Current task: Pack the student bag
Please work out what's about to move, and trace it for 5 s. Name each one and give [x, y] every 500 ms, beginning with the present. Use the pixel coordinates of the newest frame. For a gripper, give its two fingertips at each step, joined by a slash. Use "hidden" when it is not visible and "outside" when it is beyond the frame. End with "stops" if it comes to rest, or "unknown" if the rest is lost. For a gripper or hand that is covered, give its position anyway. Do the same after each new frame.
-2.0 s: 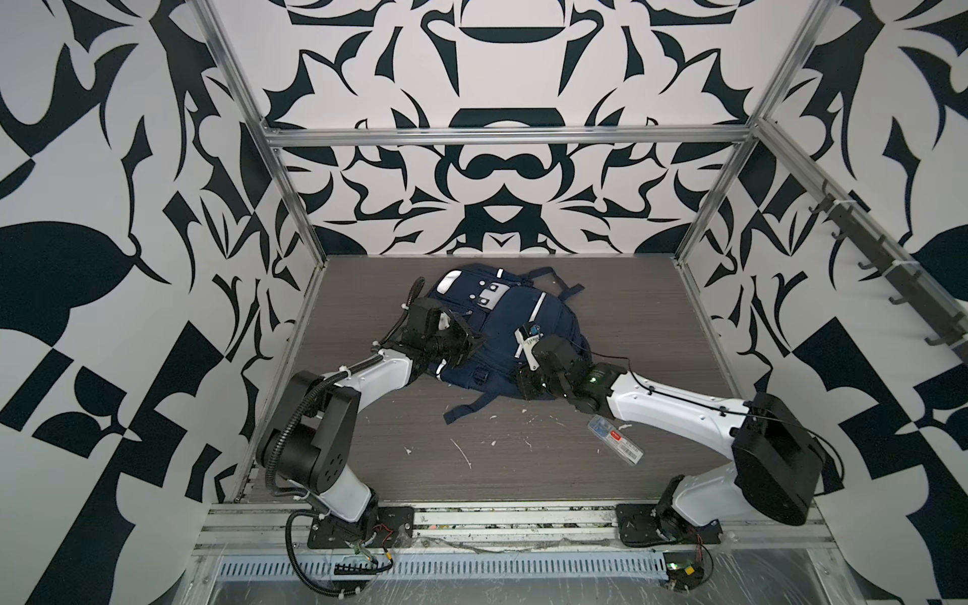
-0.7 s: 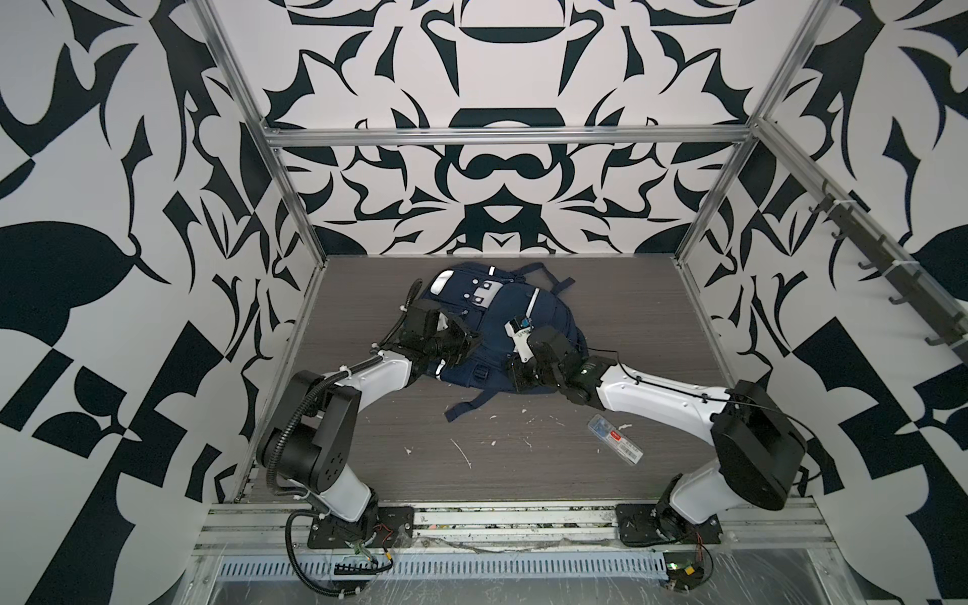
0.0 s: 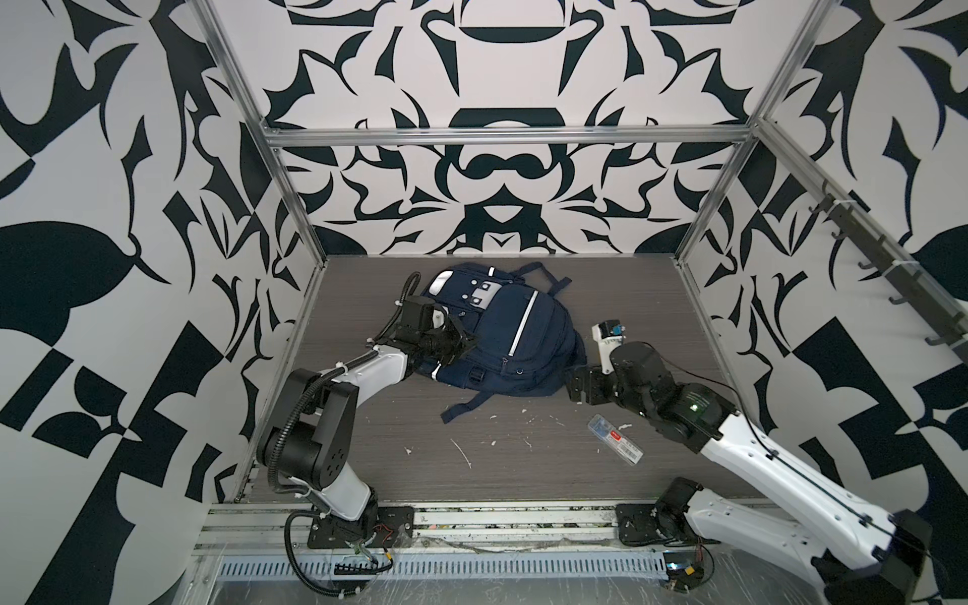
clear plastic stationery case: [614, 440] [614, 440] [614, 440] [614, 441] [608, 441] [599, 439] [598, 438] [601, 439] [602, 436] [603, 431] [601, 404]
left gripper: [473, 343]/[470, 349] [476, 336]/[472, 348] [481, 323]/[475, 343] [485, 318]/[480, 337] [488, 317]/[484, 335] [489, 318]/[486, 336] [500, 311]/[497, 331] [527, 312]/[522, 334] [531, 323]/[525, 341] [537, 320]/[532, 332] [538, 318]/[535, 326]
right gripper: [569, 372]/[570, 396] [602, 389]/[601, 416] [598, 403]/[598, 431] [590, 409]/[591, 437] [586, 413]/[588, 437] [585, 414]/[587, 436] [586, 421]/[588, 444] [590, 427]/[592, 451] [595, 428]/[595, 450] [596, 429]/[596, 448] [592, 408]/[594, 426]

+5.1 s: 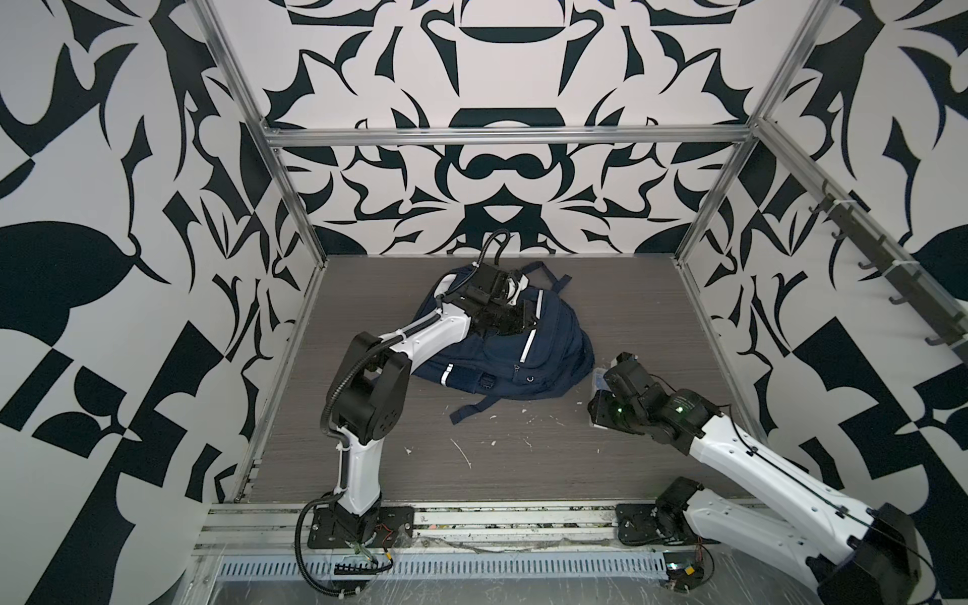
navy blue backpack: [505, 334] [501, 340] [502, 343] [504, 343] [510, 343] [509, 341] [516, 345] [526, 357] [520, 355] [508, 347] [507, 346]
clear plastic stationery case: [600, 398] [573, 355] [554, 337] [541, 333] hidden hidden hidden hidden hidden hidden hidden
left gripper: [538, 318]/[535, 325] [528, 311]/[527, 318] [526, 309]/[525, 315] [526, 306]/[525, 312] [534, 302]/[532, 308] [531, 299]/[529, 305] [536, 297]/[535, 303] [541, 306]/[539, 312] [534, 315]/[532, 321] [523, 319]/[520, 331] [505, 333]/[499, 351]
right gripper: [591, 402]/[593, 420] [565, 362]/[567, 380] [548, 341]/[550, 358] [540, 333]/[541, 348] [546, 332]/[547, 348] [543, 328]/[544, 343] [549, 327]/[551, 343] [563, 335]/[563, 352] [577, 343]/[575, 364] [585, 353]/[582, 376] [578, 364]/[576, 385]

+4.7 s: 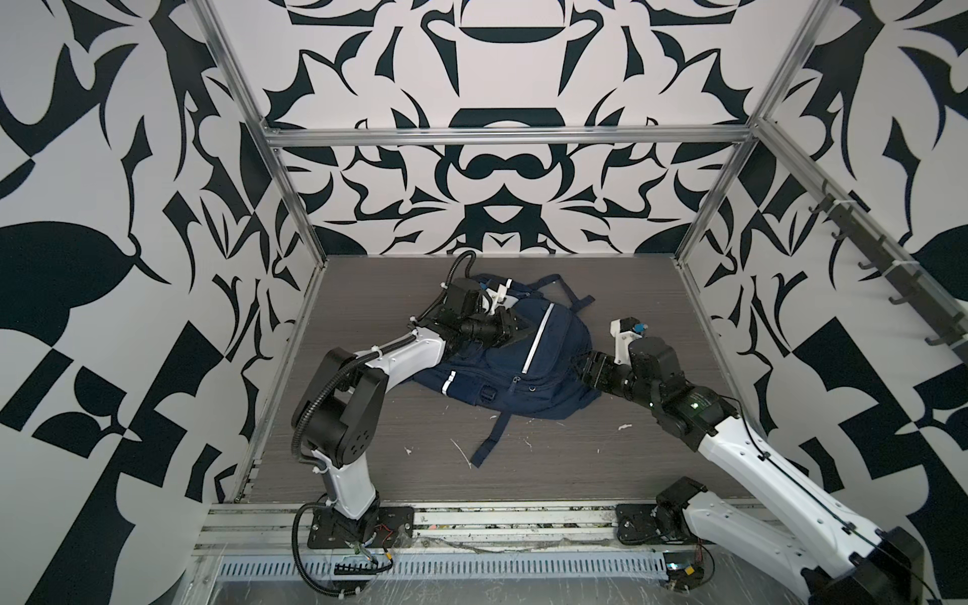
left gripper: [517, 321]/[513, 339] [496, 341]/[490, 359] [482, 355]/[475, 374] [493, 354]/[486, 372] [496, 357]/[490, 369] [502, 349]/[498, 358] [504, 347]/[500, 355] stops
right gripper: [585, 358]/[582, 381] [573, 367]/[571, 388] [561, 374]/[561, 393] [551, 375]/[552, 395] [543, 375]/[544, 395] [540, 378]/[541, 395] [536, 374]/[538, 389] [532, 369]/[534, 383] [538, 371]/[541, 387] [535, 365]/[537, 375] [539, 366]/[540, 376]

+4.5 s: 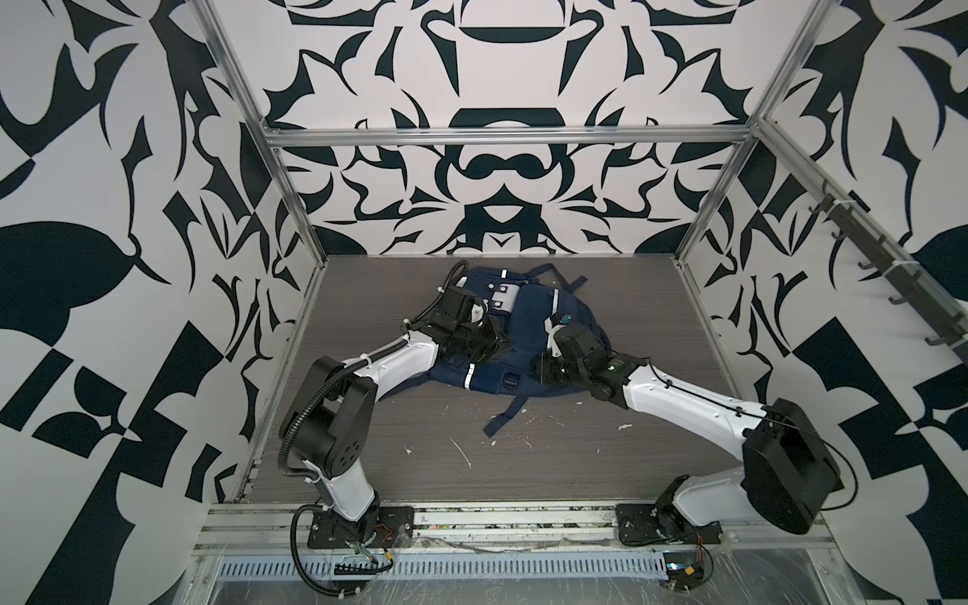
navy blue backpack: [516, 331] [517, 332] [518, 332] [519, 333] [517, 335] [515, 337] [513, 339] [504, 342] [501, 347] [501, 352] [501, 357]
left gripper: [505, 342]/[501, 349] [506, 342]/[502, 350] [507, 343]/[503, 350] [508, 343]/[504, 351] [498, 355]/[489, 367] [489, 366]/[475, 384] [479, 377]/[461, 399] [470, 370]/[460, 383] [465, 365]/[459, 376] [463, 360]/[458, 375] [461, 355]/[457, 374]
right gripper: [535, 365]/[537, 375] [539, 366]/[540, 376] [542, 367]/[544, 377] [546, 368]/[548, 378] [551, 372]/[553, 382] [556, 376]/[559, 386] [561, 380]/[564, 390] [531, 387]/[535, 399] [526, 389]/[530, 401] [537, 387]/[541, 399] [548, 386]/[552, 398]

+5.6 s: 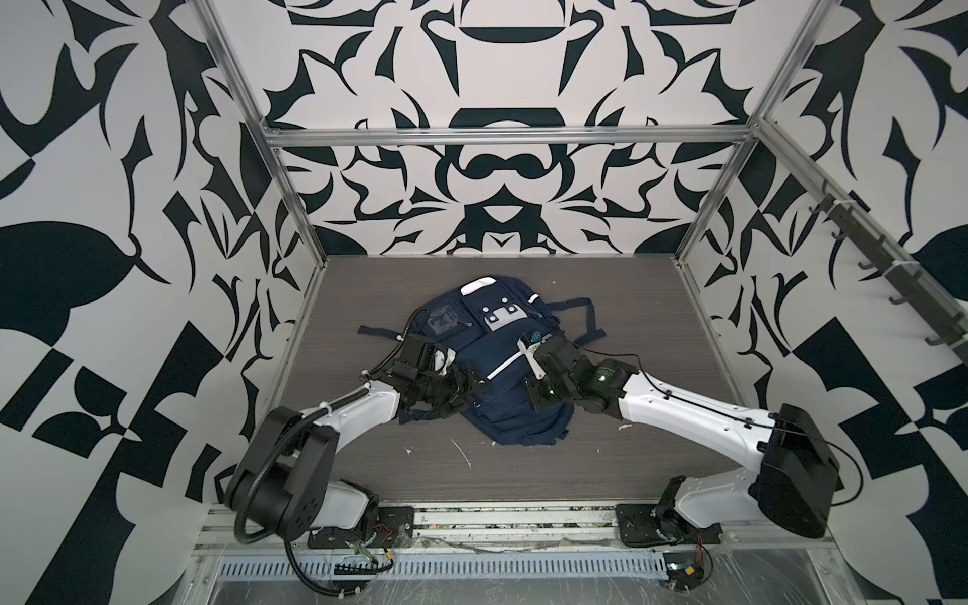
left gripper: [479, 384]/[469, 402] [470, 375]/[464, 384] [460, 368]/[454, 375] [456, 375]/[449, 386] [453, 383]/[443, 398] [449, 390]/[439, 408] [448, 384]/[439, 398] [446, 379]/[439, 389] [445, 376]/[439, 386] [441, 371]/[434, 384] [433, 360]/[423, 382]
right gripper: [528, 389]/[532, 401] [522, 389]/[526, 401] [558, 389]/[563, 401] [538, 394]/[544, 407] [517, 400]/[524, 413] [498, 405]/[507, 419] [510, 405]/[518, 418] [522, 404]/[530, 416] [532, 394]/[540, 408] [548, 385]/[554, 400] [575, 371]/[577, 390]

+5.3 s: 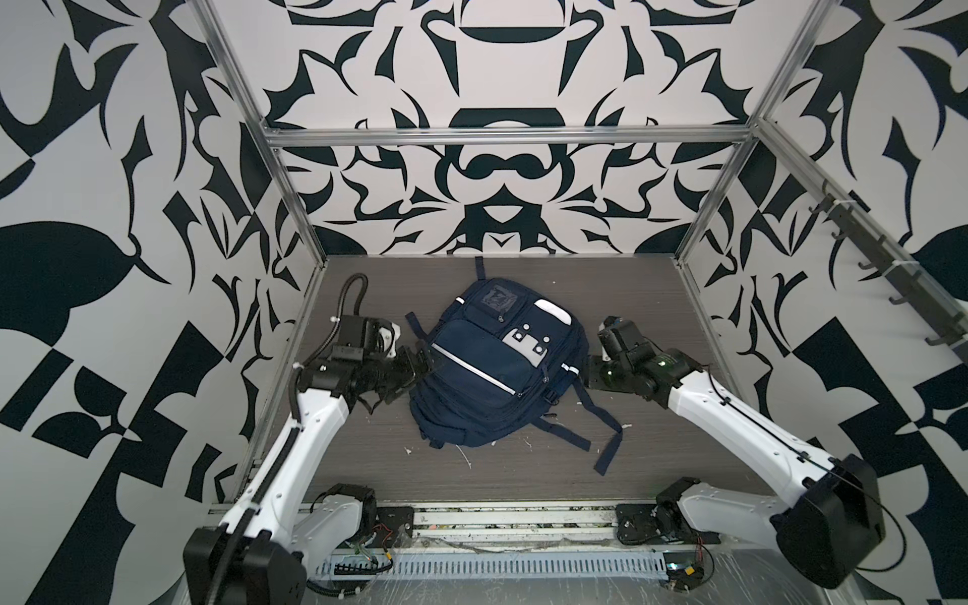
navy blue backpack: [496, 360] [497, 361] [501, 367] [507, 376] stops
left gripper: [428, 354]/[416, 381] [426, 342]/[413, 366] [429, 346]/[417, 368] [440, 371]/[429, 390] [447, 374]/[434, 394] [437, 359]/[429, 382] [413, 358]/[413, 382] [394, 364]/[396, 387] [397, 354]/[399, 377] [404, 343]/[406, 366] [407, 342]/[409, 365]
right gripper: [591, 363]/[591, 384] [593, 366]/[590, 384] [590, 361]/[588, 377] [580, 343]/[582, 358] [579, 326]/[579, 342] [605, 331]/[602, 352] [633, 353]/[629, 377] [638, 374]/[634, 396] [636, 377]/[632, 399] [624, 361]/[621, 381] [615, 351]/[612, 371]

